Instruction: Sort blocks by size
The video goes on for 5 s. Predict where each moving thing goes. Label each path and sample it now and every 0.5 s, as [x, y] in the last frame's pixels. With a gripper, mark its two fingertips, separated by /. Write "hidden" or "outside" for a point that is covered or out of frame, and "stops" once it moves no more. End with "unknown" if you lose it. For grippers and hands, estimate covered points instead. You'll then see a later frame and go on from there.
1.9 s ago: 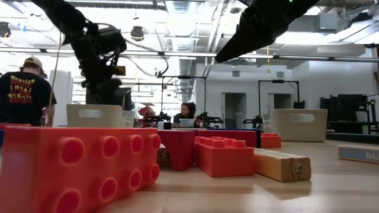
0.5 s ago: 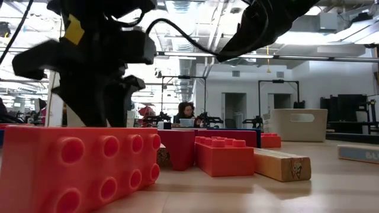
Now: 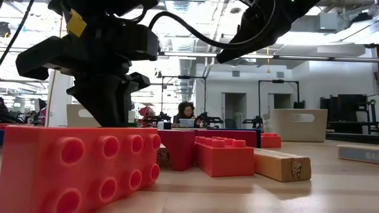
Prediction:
green cube: hidden [148, 106] [187, 79] [213, 69] [223, 62] [228, 49] [230, 48] [253, 71] hidden hidden hidden
robot's left gripper: [120, 141]/[117, 142] [139, 89]/[139, 89] [189, 74]/[189, 74] [204, 65]/[204, 65] [214, 56]/[214, 56] [221, 44]/[221, 44] [220, 45]/[220, 44] [198, 67]/[199, 68] [182, 89]/[182, 92] [172, 92]/[171, 96] [170, 87]/[170, 89]
robot's right gripper: [218, 61]/[219, 61] [246, 69]/[247, 66] [232, 71]/[235, 71] [227, 65]/[231, 66] [222, 55]/[226, 58] [220, 57]/[224, 60] [222, 63]/[224, 63] [251, 85]/[252, 84] [284, 102]/[287, 101] [294, 119]/[299, 117] [289, 92]/[295, 91]

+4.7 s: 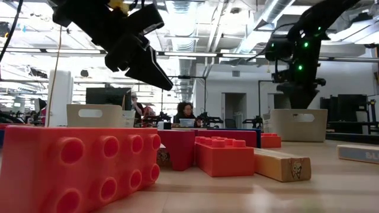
red cylinder: hidden hidden hidden hidden hidden hidden hidden [366, 140] [358, 139] [345, 137] [291, 104]
robot's left gripper: [172, 85]/[172, 88] [170, 87]/[170, 89] [172, 84]/[171, 86] [165, 91]/[163, 94] [165, 91]/[163, 94] [165, 91]/[163, 94] [162, 93]/[159, 96] [164, 90]/[162, 93] [162, 92]/[160, 95] [160, 94]/[157, 97] [167, 92]/[166, 95]
robot's right gripper: [295, 115]/[302, 112] [301, 91]/[303, 90] outside outside outside outside outside outside/[375, 121] [372, 148]/[356, 137] [362, 149]/[356, 144] [285, 106]/[284, 105]

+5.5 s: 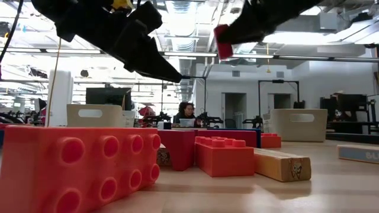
red cylinder: [223, 41] [198, 21] [193, 16] [188, 15] [160, 45] [122, 79] hidden hidden hidden hidden hidden
blue rectangular block: [235, 140] [235, 140] [235, 140] [235, 140] [235, 140] [235, 140] [235, 140] [235, 140] [235, 140] [234, 140] [226, 106]
wooden block with cartoon print: [159, 156] [159, 156] [159, 156] [159, 156] [159, 156] [159, 156] [159, 156] [159, 156] [159, 156] [152, 156] [151, 156]
robot's left gripper: [180, 80]/[182, 78] [192, 55]/[195, 51] [198, 34]/[200, 28] [200, 25]/[201, 21] [166, 57]/[168, 56] [107, 103]/[110, 105] [105, 118]/[111, 121] [134, 80]/[137, 80] [136, 69]/[137, 67] [135, 69]/[136, 66] [160, 85]/[157, 85]
robot's right gripper: [217, 39]/[219, 43] [191, 17]/[194, 22] [182, 4]/[185, 11] [181, 4]/[185, 12] [211, 26]/[214, 35] [198, 45]/[203, 51] [199, 49]/[204, 54] [228, 82]/[225, 88] [252, 127]/[246, 125] [248, 142]/[244, 138] [238, 116]/[238, 115]

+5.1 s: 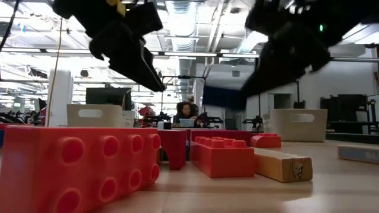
blue rectangular block: [224, 98] [200, 64] [187, 63] [165, 66] [117, 89] [100, 112] hidden hidden hidden hidden hidden
red rectangular block: [203, 136] [203, 136] [203, 136] [203, 136] [203, 136] [203, 136] [203, 136] [203, 136] [205, 130] [203, 97] [189, 59]
robot's left gripper: [166, 90]/[162, 90] [190, 81]/[189, 78] [197, 72]/[198, 69] [180, 70]/[180, 69] [105, 89]/[106, 91] [97, 115]/[98, 119] [122, 90]/[126, 93] [135, 83]/[136, 84] [136, 77]/[135, 77] [148, 75]/[145, 74] [166, 53]/[163, 47]
robot's right gripper: [235, 99]/[235, 99] [210, 68]/[213, 69] [206, 64]/[209, 65] [216, 73]/[220, 73] [215, 68]/[219, 70] [220, 76]/[223, 77] [207, 87]/[207, 91] [209, 133]/[209, 130] [211, 149]/[211, 145] [205, 103]/[206, 102] [190, 67]/[194, 68]

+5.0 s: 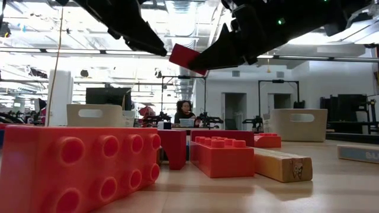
red rectangular block: [189, 59] [188, 54] [188, 55] [187, 57] [171, 64] hidden hidden hidden hidden hidden hidden
robot's left gripper: [166, 53]/[163, 47] [184, 41]/[181, 33] [198, 53]/[197, 50] [195, 57]/[194, 56] [176, 63]/[175, 63] [119, 85]/[121, 89] [108, 94]/[113, 101] [91, 84]/[84, 71] [20, 105]/[3, 101] [5, 125]/outside [1, 133]/outside
robot's right gripper: [190, 67]/[194, 68] [188, 62]/[192, 64] [189, 59]/[192, 60] [189, 60]/[193, 61] [199, 72]/[204, 72] [206, 78]/[211, 78] [206, 79]/[211, 78] [214, 88]/[218, 87] [208, 80]/[213, 80] stops

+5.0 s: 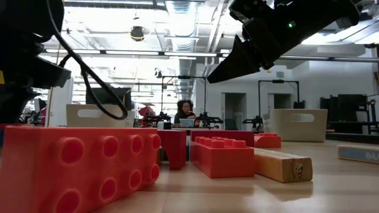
red studded brick: [11, 133] [37, 131] [103, 99] [108, 107] hidden hidden hidden hidden hidden hidden hidden
dark red arch block: [159, 149] [159, 149] [159, 149] [159, 149] [159, 149] [159, 149] [159, 149] [159, 149] [159, 149] [159, 149] [169, 150]
wooden block with cartoon print: [151, 156] [151, 156] [151, 156] [151, 156] [151, 156] [151, 156] [151, 156] [151, 156] [151, 156] [151, 156] [164, 156]
robot's left gripper: [1, 133]/outside [35, 133]/[28, 135] [116, 99]/[117, 99] [107, 103]/[110, 105] [124, 81]/[128, 79] [135, 82]/[125, 80] [170, 94]/[156, 93] [150, 99]/[127, 91] [151, 124]/[135, 125] [140, 138]/[122, 142] [147, 150]/[135, 155]
robot's right gripper: [209, 80]/[213, 80] [207, 77]/[212, 78] [207, 78]/[212, 78] [206, 78]/[211, 79] [209, 82]/[213, 82] [223, 99]/[224, 99] [265, 120]/[259, 117] [264, 116]/[260, 115] [257, 111]/[254, 111] stops

